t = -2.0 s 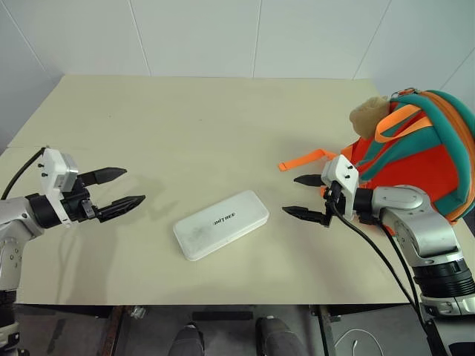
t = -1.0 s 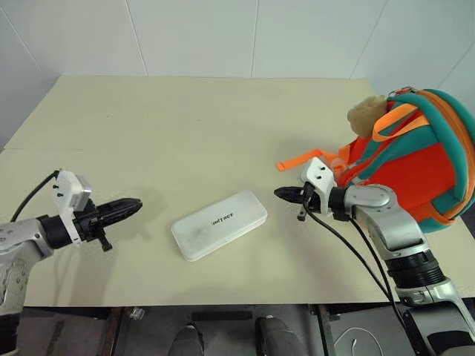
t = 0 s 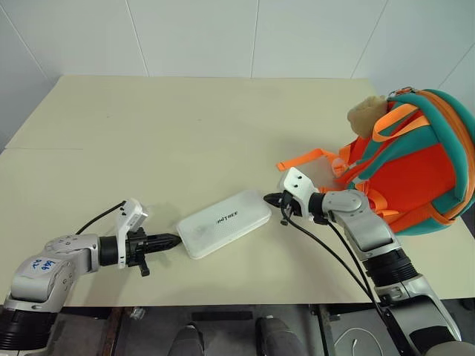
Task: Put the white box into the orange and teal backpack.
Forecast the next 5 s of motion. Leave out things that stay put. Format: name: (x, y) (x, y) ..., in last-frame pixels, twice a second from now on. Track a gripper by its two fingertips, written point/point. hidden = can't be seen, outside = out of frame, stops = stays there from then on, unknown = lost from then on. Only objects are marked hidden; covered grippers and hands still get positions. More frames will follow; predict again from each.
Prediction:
white box: (224, 224) (225, 228) (223, 237) (229, 238) (229, 238) (229, 238) (229, 238) (223, 237) (221, 234) (220, 231) (220, 222)
left gripper: (180, 238)/(181, 240) (177, 231)/(177, 234) (174, 230)/(175, 233) (171, 235)/(172, 237) (156, 213)/(165, 222) (168, 228)/(176, 221) (181, 235)/(189, 226) (197, 233)/(207, 228) (196, 231)/(204, 227) (195, 230)/(202, 227) (196, 221)/(203, 217)
right gripper: (264, 197)/(263, 199) (270, 213)/(269, 215) (273, 231)/(272, 233) (284, 229)/(284, 231) (294, 209)/(287, 231) (292, 205)/(282, 232) (288, 205)/(279, 233) (280, 205)/(272, 233) (290, 203)/(281, 230) (313, 196)/(299, 222) (363, 185)/(337, 204)

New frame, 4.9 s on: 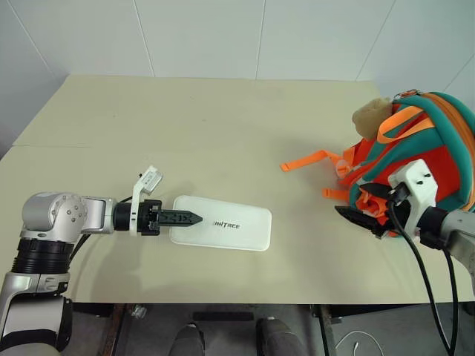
white box: (220, 223) (220, 216) (217, 210) (201, 189) (163, 160) (145, 147) (132, 135) (115, 110) (129, 118) (159, 141) (194, 148)
orange and teal backpack: (414, 162) (414, 162) (417, 161) (398, 156) (339, 144) (287, 152) (275, 164) (280, 169) (282, 168) stops
tan plush zipper charm: (370, 117) (370, 117) (378, 115) (358, 113) (280, 112) (226, 141) (214, 167) (220, 175) stops
left gripper: (196, 222)/(203, 219) (197, 216)/(203, 212) (194, 211)/(200, 207) (178, 190)/(183, 186) (144, 162)/(148, 158) (127, 151)/(131, 146) (111, 142)/(115, 136) (86, 129)/(90, 121) (95, 134)/(99, 129) (127, 144)/(132, 146) (168, 149)/(172, 153)
right gripper: (359, 186)/(335, 207) (376, 178)/(344, 193) (372, 153)/(350, 158) (333, 131)/(325, 133) (265, 136)/(261, 139) (234, 163)/(232, 169) (241, 198)/(241, 203) (254, 211)/(254, 216) (256, 209)/(256, 214) (256, 208)/(256, 214) (254, 205)/(254, 211)

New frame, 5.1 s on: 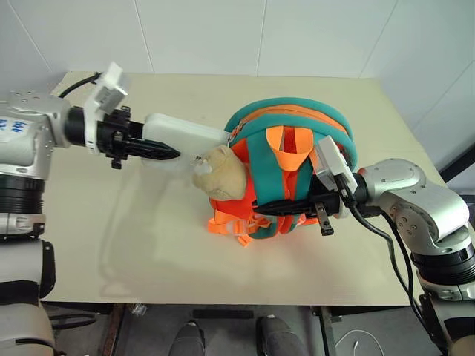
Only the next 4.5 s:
orange and teal backpack: (284, 165) (279, 163) (279, 163) (279, 163) (279, 162) (266, 163) (259, 168) (256, 174) stops
tan plush zipper charm: (220, 174) (217, 172) (217, 170) (219, 170) (222, 163) (206, 158) (173, 147) (161, 145) (164, 172) (168, 191)
left gripper: (177, 150)/(180, 154) (233, 154)/(236, 161) (222, 153)/(225, 173) (199, 154)/(200, 189) (223, 159)/(229, 188) (202, 172)/(205, 178) (170, 159)/(173, 165) (162, 159)/(165, 165) (162, 183)/(165, 189) (165, 200)/(168, 205)
right gripper: (253, 204)/(253, 210) (251, 200)/(251, 205) (249, 198)/(249, 204) (248, 197)/(248, 203) (246, 196)/(246, 202) (248, 199)/(248, 205) (246, 204)/(246, 210) (246, 210)/(245, 215) stops

